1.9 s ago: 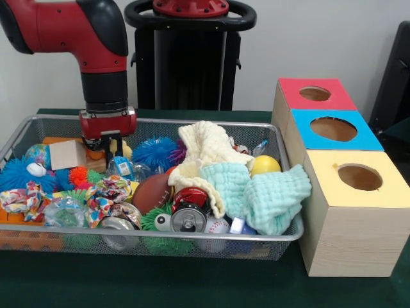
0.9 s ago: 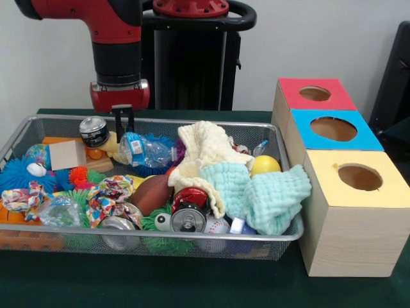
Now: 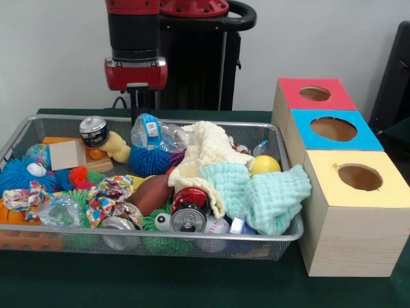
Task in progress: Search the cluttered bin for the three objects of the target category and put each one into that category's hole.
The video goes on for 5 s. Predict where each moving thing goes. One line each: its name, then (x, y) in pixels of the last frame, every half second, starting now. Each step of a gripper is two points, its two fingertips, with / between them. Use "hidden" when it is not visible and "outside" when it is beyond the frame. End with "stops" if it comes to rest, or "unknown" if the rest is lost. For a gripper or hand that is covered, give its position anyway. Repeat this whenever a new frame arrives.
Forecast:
clear plastic bottle with blue label: (158, 135) (186, 136) (175, 147) (163, 157) (156, 160) stops
black and silver can: (94, 132) (94, 132) (94, 132) (93, 132) (87, 132) (84, 132) stops
gripper: (141, 125)/(141, 125) (171, 126)/(170, 126) (193, 126)/(171, 129) (152, 128)/(130, 130) (124, 125)/(103, 126) (136, 129)/(116, 131) (145, 140)/(125, 142) (144, 142)/(124, 144) (135, 140)/(115, 141) (132, 138)/(112, 140) (132, 143)/(112, 144)

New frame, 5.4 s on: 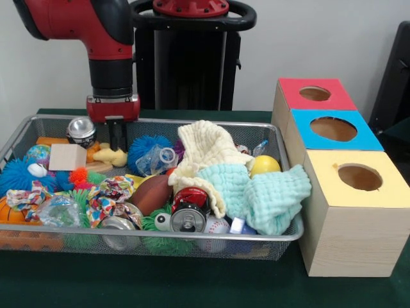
gripper: (125, 151)/(115, 152) (119, 155)/(119, 155) (122, 153)/(122, 153) (126, 100)/(126, 100) (121, 66)/(121, 66) (138, 71)/(114, 70) (156, 107)/(134, 108) (160, 131)/(140, 134) (153, 134)/(134, 137) (151, 134)/(131, 137) (144, 137)/(124, 138)

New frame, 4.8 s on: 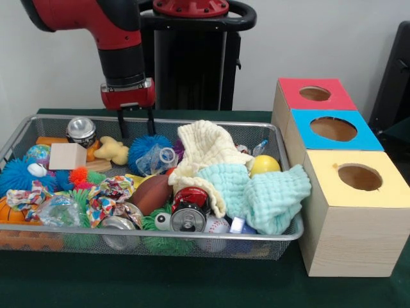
black and silver can: (81, 132) (81, 132) (74, 132) (67, 132) (65, 132) stops
gripper: (149, 135)/(129, 138) (136, 138)/(116, 136) (110, 137)/(93, 131) (101, 137)/(84, 130) (100, 139)/(83, 132) (106, 139)/(88, 132) (113, 141)/(94, 134) (106, 143)/(89, 135) (104, 146)/(87, 139) (109, 145)/(91, 138) (116, 146)/(99, 139)

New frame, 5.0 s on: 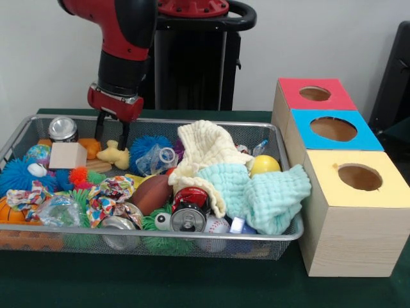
clear plastic bottle with blue label: (156, 160) (156, 160) (156, 160) (156, 160) (156, 160) (156, 160) (157, 160) (163, 161) (163, 161) (165, 160) (171, 158)
yellow plush duck: (114, 155) (114, 156) (114, 156) (114, 160) (114, 161) (116, 161) (121, 167) (131, 167) (129, 168) (131, 165) (140, 158)
blue spiky rubber ball: (149, 154) (149, 154) (149, 154) (150, 154) (151, 154) (151, 154) (153, 154) (157, 154) (157, 154) (160, 152) (166, 147)
gripper: (117, 147)/(100, 140) (117, 149)/(100, 141) (117, 150)/(99, 142) (110, 154)/(110, 154) (109, 154)/(109, 154) (119, 161)/(102, 155) (137, 173)/(118, 167) (140, 175)/(122, 170) (133, 174)/(130, 173) (134, 172)/(131, 172) (155, 155)/(152, 155)

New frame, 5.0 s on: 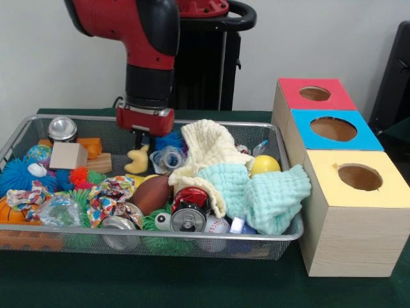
clear plastic bottle with blue label: (168, 159) (199, 146) (210, 144) (225, 148) (224, 146) (214, 145) (157, 161) (145, 151) (141, 155) stops
yellow plush duck: (138, 160) (162, 134) (191, 112) (229, 108) (269, 107) (312, 92) (350, 85) (378, 78) (353, 75) (292, 74) (255, 71)
blue spiky rubber ball: (165, 148) (176, 138) (193, 132) (233, 122) (259, 118) (295, 117) (349, 112) (368, 108) (342, 108) (284, 110) (250, 108)
cream cloth: (208, 160) (211, 159) (215, 159) (222, 162) (225, 166) (223, 162) (214, 166) stops
gripper: (145, 164)/(142, 163) (167, 138)/(164, 137) (193, 117)/(190, 116) (232, 113)/(229, 113) (271, 110)/(268, 111) (318, 100)/(316, 102) (358, 91)/(358, 93) (382, 85)/(383, 87) (354, 83)/(355, 85) (290, 81)/(290, 83) (257, 81)/(258, 83)

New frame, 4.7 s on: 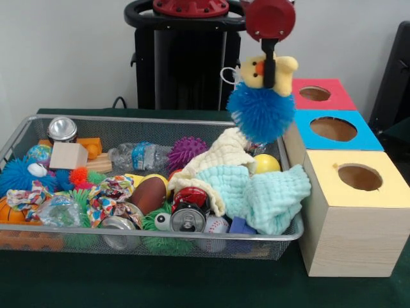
yellow plush duck: (268, 73) (246, 69) (250, 73) (256, 113) (235, 182) (195, 257) (169, 293) stops
blue spiky rubber ball: (261, 110) (243, 106) (238, 111) (247, 148) (243, 179) (230, 196) stops
gripper: (271, 82)/(272, 84) (251, 77)/(252, 79) (253, 76)/(253, 77) (265, 121)/(265, 123) (268, 164)/(267, 174) (263, 167)/(262, 182) (264, 168)/(263, 182) (266, 168)/(266, 182) (280, 164)/(277, 179) (315, 174)/(304, 189) (310, 171)/(294, 186)

